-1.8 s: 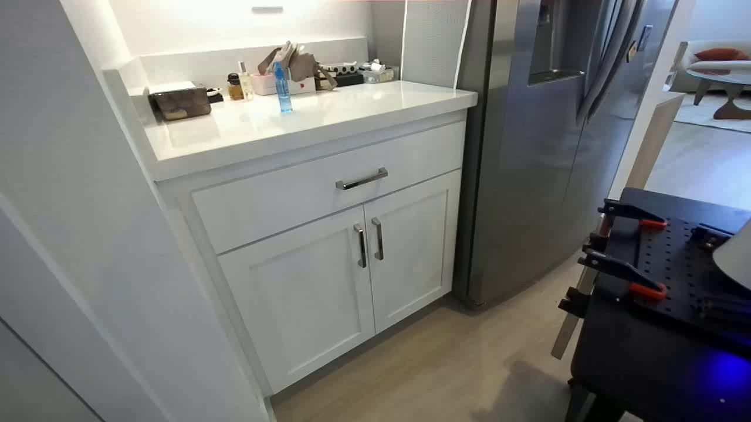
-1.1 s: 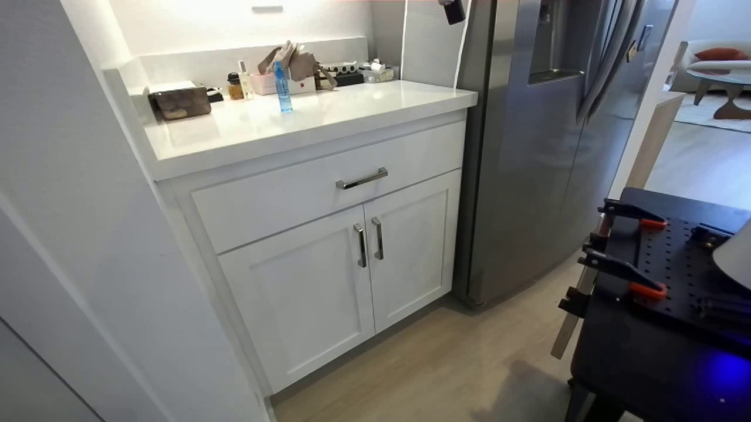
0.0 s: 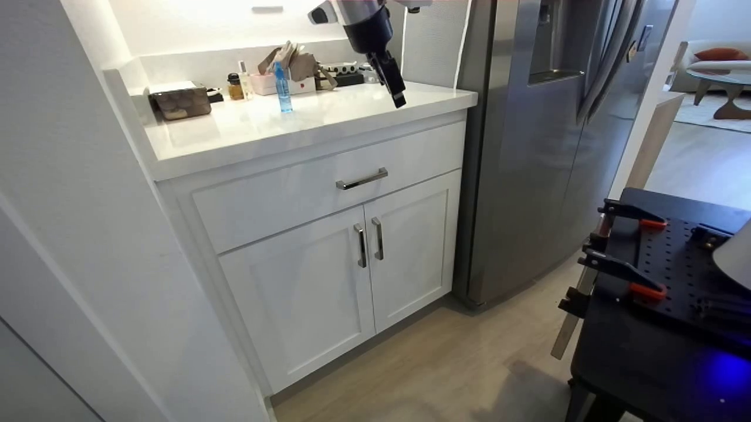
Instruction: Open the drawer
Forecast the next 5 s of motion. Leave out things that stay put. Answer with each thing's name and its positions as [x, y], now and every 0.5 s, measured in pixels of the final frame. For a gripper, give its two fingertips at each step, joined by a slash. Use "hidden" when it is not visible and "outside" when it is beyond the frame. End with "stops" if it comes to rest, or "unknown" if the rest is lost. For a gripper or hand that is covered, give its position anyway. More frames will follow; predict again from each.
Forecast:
gripper: [385, 84]/[400, 104] [361, 119]/[386, 132] [361, 125]/[387, 137] [363, 147]/[389, 163] [371, 150]/[394, 175] [380, 161]/[402, 189] [387, 174]/[411, 201] [377, 180]/[399, 205] [363, 179]/[384, 206] [358, 174]/[378, 200] [358, 175]/[376, 200]

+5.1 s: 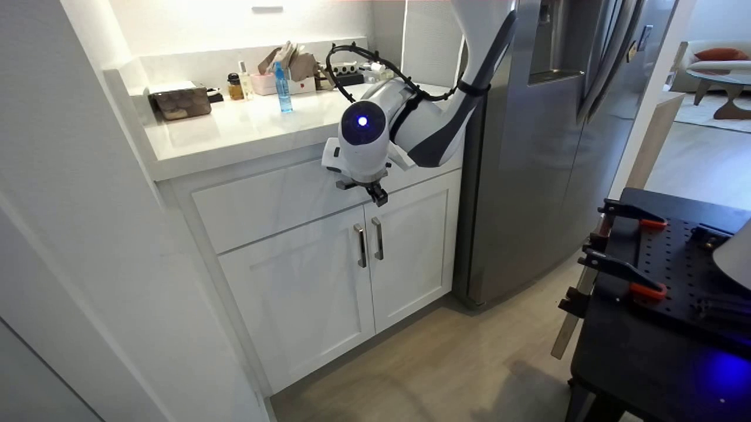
white drawer with metal handle: [339, 185] [339, 185] [339, 185] [340, 186] [343, 189] [350, 198] [355, 204] [357, 207] [359, 210] [364, 215] [369, 220]
gripper: [359, 176]/[376, 200] [360, 183]/[368, 195] [362, 184]/[364, 188] [362, 185]/[365, 189] [367, 188]/[369, 192] [381, 199]/[384, 202] [394, 207]/[397, 211] [398, 211]/[402, 215] [403, 214]/[406, 218] [412, 220]/[416, 224] [423, 227]/[427, 231]

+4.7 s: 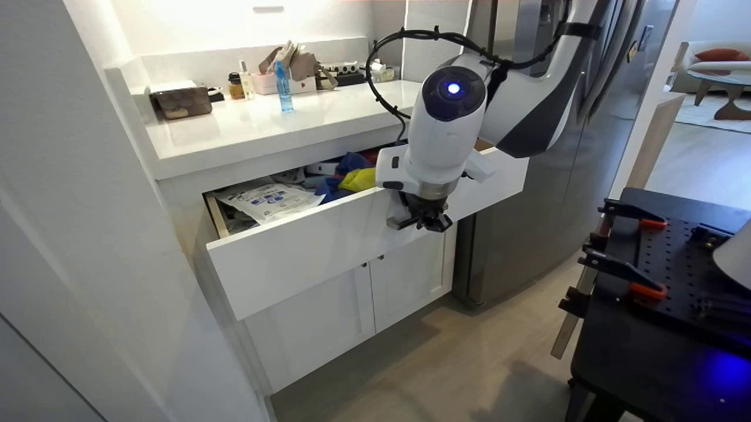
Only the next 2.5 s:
white drawer with metal handle: [366, 217] [371, 222] [376, 227] [378, 230] [381, 233] [383, 234]
gripper: [416, 223]/[420, 227] [426, 229]/[430, 233] [437, 237]/[442, 241] [442, 240]/[447, 245] [449, 243]/[473, 264] [453, 245]/[482, 270]

